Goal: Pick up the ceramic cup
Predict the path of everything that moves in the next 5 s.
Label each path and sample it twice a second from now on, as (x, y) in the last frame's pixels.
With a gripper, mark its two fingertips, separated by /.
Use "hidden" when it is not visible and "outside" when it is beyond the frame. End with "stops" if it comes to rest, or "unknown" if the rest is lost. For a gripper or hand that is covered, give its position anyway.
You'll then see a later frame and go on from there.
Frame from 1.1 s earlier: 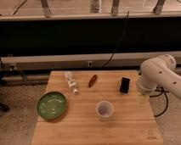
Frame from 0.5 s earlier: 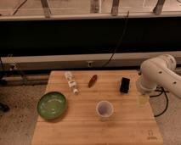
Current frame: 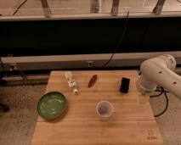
robot's right gripper: (139, 105)/(134, 85) (139, 105)/(134, 85) (133, 109)/(125, 88) (128, 113)/(118, 92) (124, 118)/(111, 97) (120, 119)/(107, 99) (118, 120)/(105, 101) (118, 121)/(103, 102) (117, 122)/(103, 103) (116, 122)/(102, 104) (116, 122)/(102, 105)

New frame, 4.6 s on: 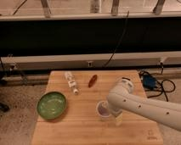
white ceramic cup: (105, 110) (105, 110) (105, 110) (105, 109) (105, 109) (105, 108) (105, 108) (105, 108) (106, 107) (108, 105) (109, 104)
robot's right gripper: (116, 122)/(102, 104) (116, 122)/(102, 105) (116, 122)/(102, 105) (116, 122)/(102, 105) (117, 122)/(102, 105) (117, 121)/(102, 105) (117, 121)/(103, 105) (117, 120)/(103, 105) (118, 119)/(104, 105) (113, 114)/(109, 109) (112, 108)/(111, 107)

